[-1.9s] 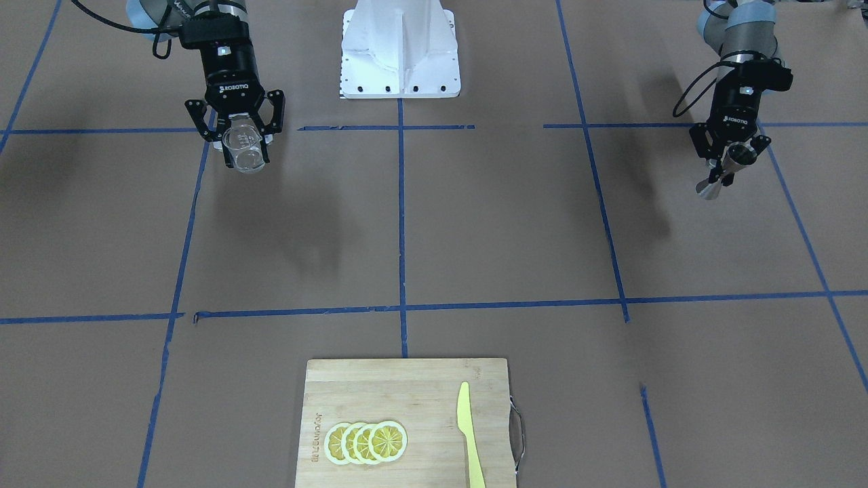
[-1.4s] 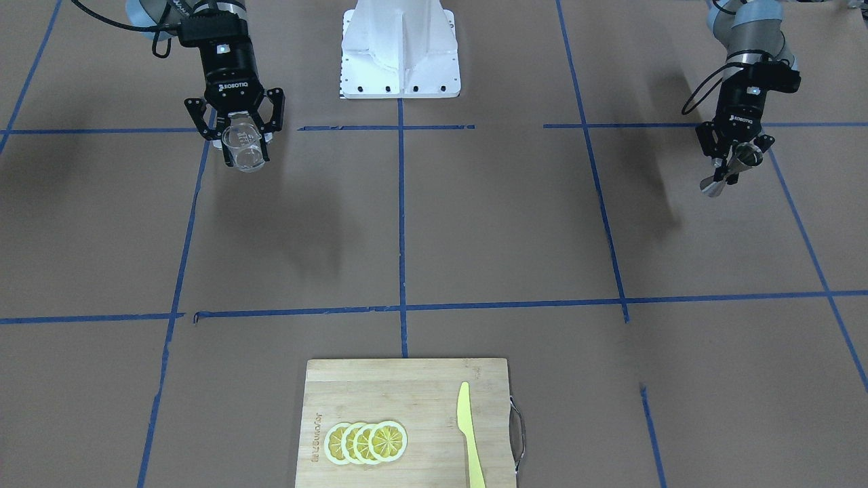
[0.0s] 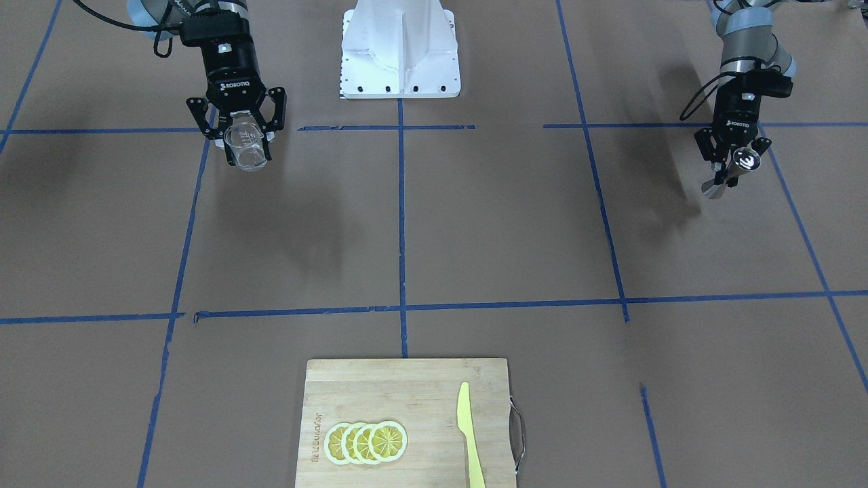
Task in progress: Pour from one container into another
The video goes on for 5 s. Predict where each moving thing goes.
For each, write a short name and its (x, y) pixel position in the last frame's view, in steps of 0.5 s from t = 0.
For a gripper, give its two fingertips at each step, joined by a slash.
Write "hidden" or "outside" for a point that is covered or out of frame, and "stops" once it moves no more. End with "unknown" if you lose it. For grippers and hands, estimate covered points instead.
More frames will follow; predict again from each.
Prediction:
steel jigger: (728, 174) (719, 174) (715, 174) stops
robot's left gripper: (730, 188)/(719, 186) (717, 186)/(707, 184) (714, 187)/(704, 185) (712, 187)/(702, 185) (709, 187)/(700, 185) (707, 187)/(698, 185) (707, 187)/(697, 185) (709, 188)/(695, 185) (711, 188)/(693, 184) (727, 184)/(684, 174) (732, 182)/(689, 172)

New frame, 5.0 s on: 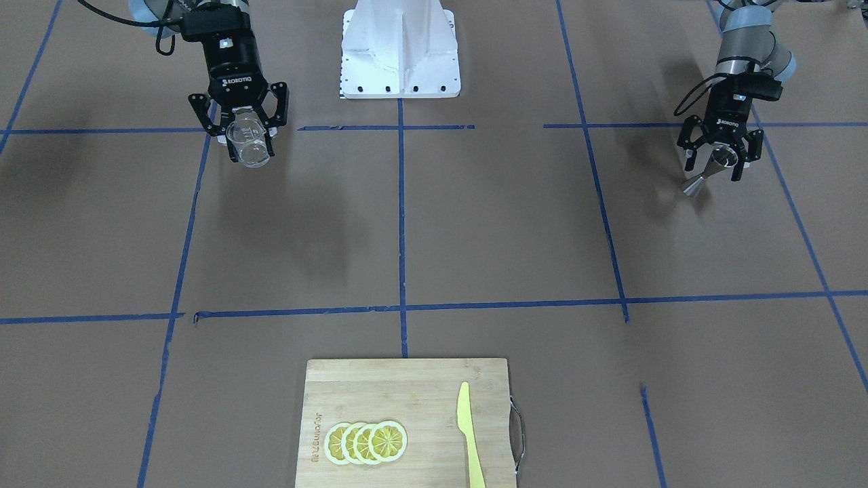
robot's left gripper: (732, 182)/(689, 172) (736, 174)/(693, 163) (720, 165)/(679, 152) (709, 153)/(670, 138) (743, 149)/(704, 133) (782, 153)/(744, 138) (809, 155)/(773, 141) (828, 165)/(788, 154) (832, 204)/(785, 198) (857, 249)/(802, 242) outside/(835, 263)
robot's right gripper: (267, 158)/(234, 163) (267, 156)/(234, 162) (267, 157)/(234, 162) (267, 156)/(234, 162) (267, 156)/(234, 161) (267, 154)/(233, 160) (266, 154)/(233, 160) (267, 154)/(234, 160) (276, 154)/(243, 160) (276, 160)/(244, 166) (267, 179)/(237, 184)

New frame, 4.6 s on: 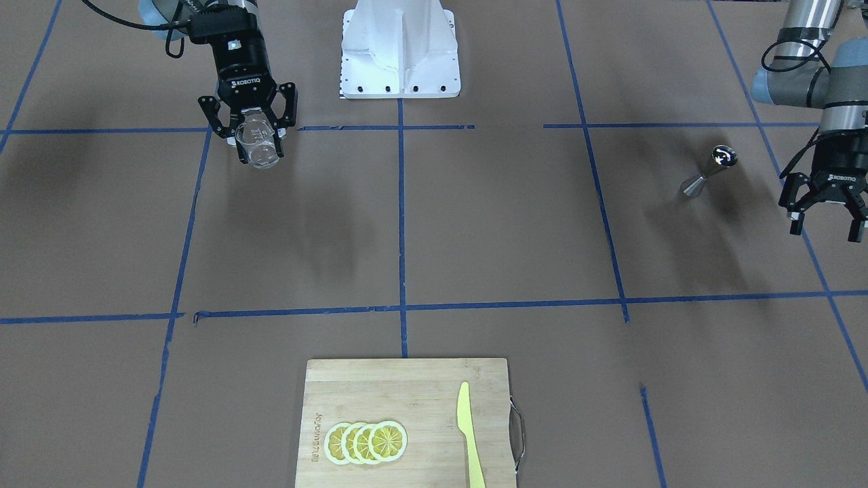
clear glass measuring cup: (259, 144) (243, 157) (211, 178) (196, 190) (198, 194) stops
robot's left gripper: (862, 253)/(806, 246) outside/(836, 262) outside/(832, 253) outside/(826, 236) outside/(824, 228) outside/(825, 226) outside/(825, 223) stops
robot's right gripper: (275, 161)/(243, 167) (265, 182)/(234, 187) (221, 200)/(191, 203) (201, 216)/(174, 219) (209, 216)/(183, 220) (215, 214)/(188, 218) (216, 214)/(190, 218) (217, 214)/(191, 217) (219, 212)/(189, 216) (228, 205)/(181, 212) (224, 199)/(178, 207)

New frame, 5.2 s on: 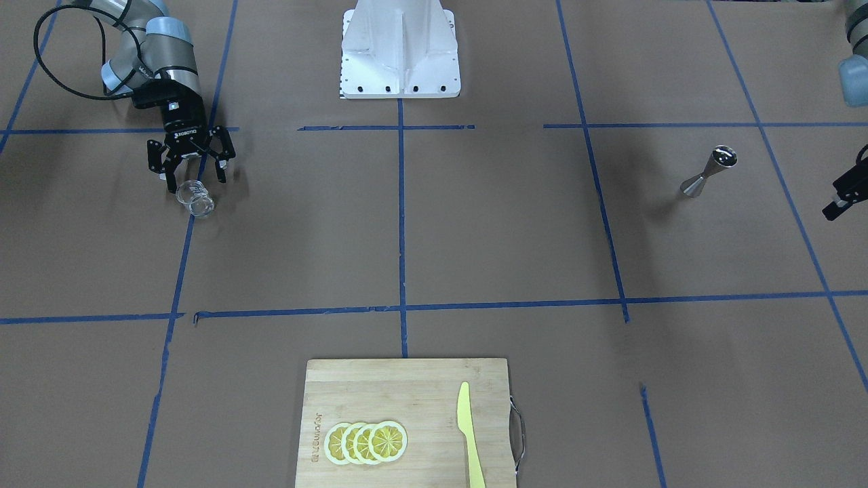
robot's left gripper: outside/(828, 219) outside/(828, 219) outside/(827, 219) outside/(826, 220) outside/(832, 224) outside/(864, 219) outside outside outside outside outside
robot's right gripper: (220, 187)/(175, 196) (171, 164)/(126, 176) (113, 173)/(65, 185) (90, 238)/(35, 248) outside outside outside outside outside outside outside

